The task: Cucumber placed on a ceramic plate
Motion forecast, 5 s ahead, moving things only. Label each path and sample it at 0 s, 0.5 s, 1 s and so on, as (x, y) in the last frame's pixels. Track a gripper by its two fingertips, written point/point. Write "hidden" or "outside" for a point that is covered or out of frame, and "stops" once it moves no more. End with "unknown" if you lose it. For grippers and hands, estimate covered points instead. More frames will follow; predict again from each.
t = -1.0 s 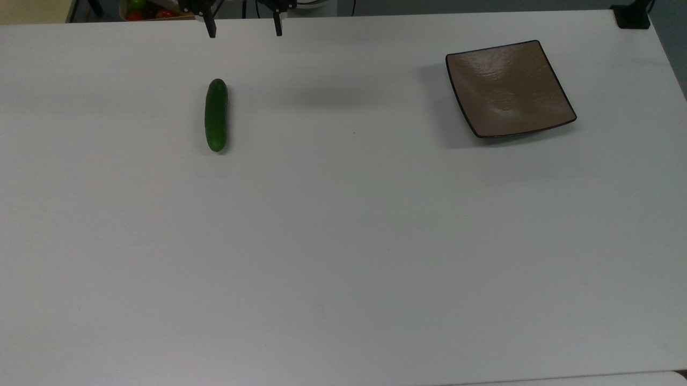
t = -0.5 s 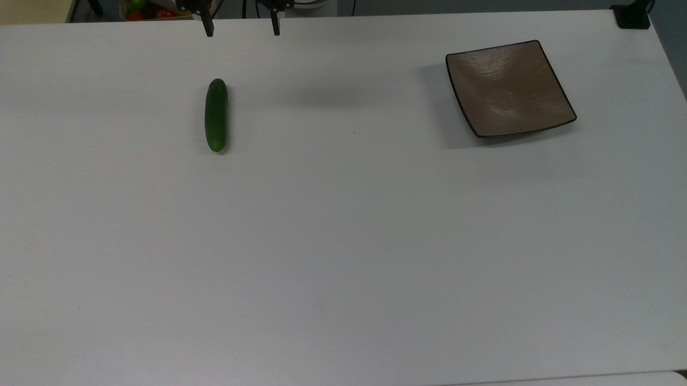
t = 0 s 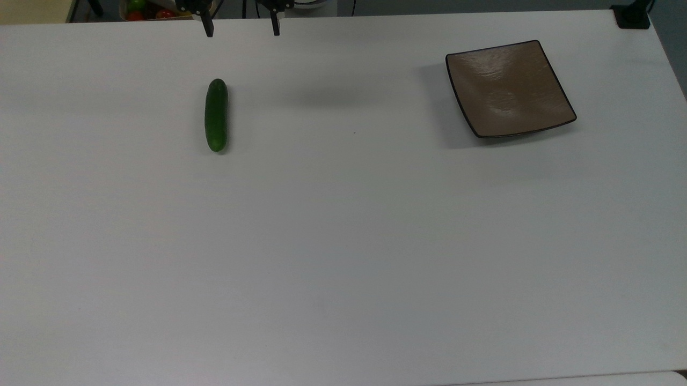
green cucumber: (216, 115) (216, 115) (216, 115) (216, 115) (216, 115) (216, 115) (216, 115) (216, 115) (213, 115) (205, 102) (197, 64)
gripper: (213, 32)/(273, 31) (205, 36)/(263, 27) (208, 40)/(262, 30) (209, 54)/(258, 47) (209, 75)/(256, 69) (195, 93)/(240, 91) (194, 114)/(237, 115) (196, 118)/(234, 118) (206, 120)/(225, 121) (198, 107)/(219, 108) (187, 64)/(211, 65)

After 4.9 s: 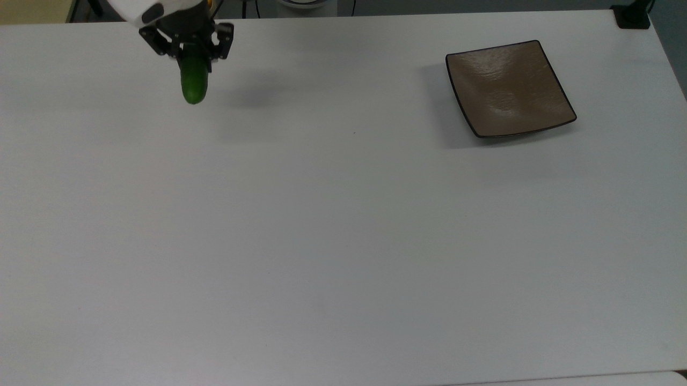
green cucumber: (194, 65) (221, 50) (288, 39) (385, 31) (498, 45) (522, 76) (520, 86) (518, 90) (513, 92) stops
gripper: (186, 67)/(209, 68) (214, 51)/(239, 51) (271, 42)/(296, 40) (376, 32)/(400, 29) (486, 52)/(509, 47) (509, 82)/(530, 78) (510, 93)/(529, 91) (509, 95)/(529, 92) (502, 94)/(537, 89) (491, 80)/(536, 77) (416, 11)/(471, 20)

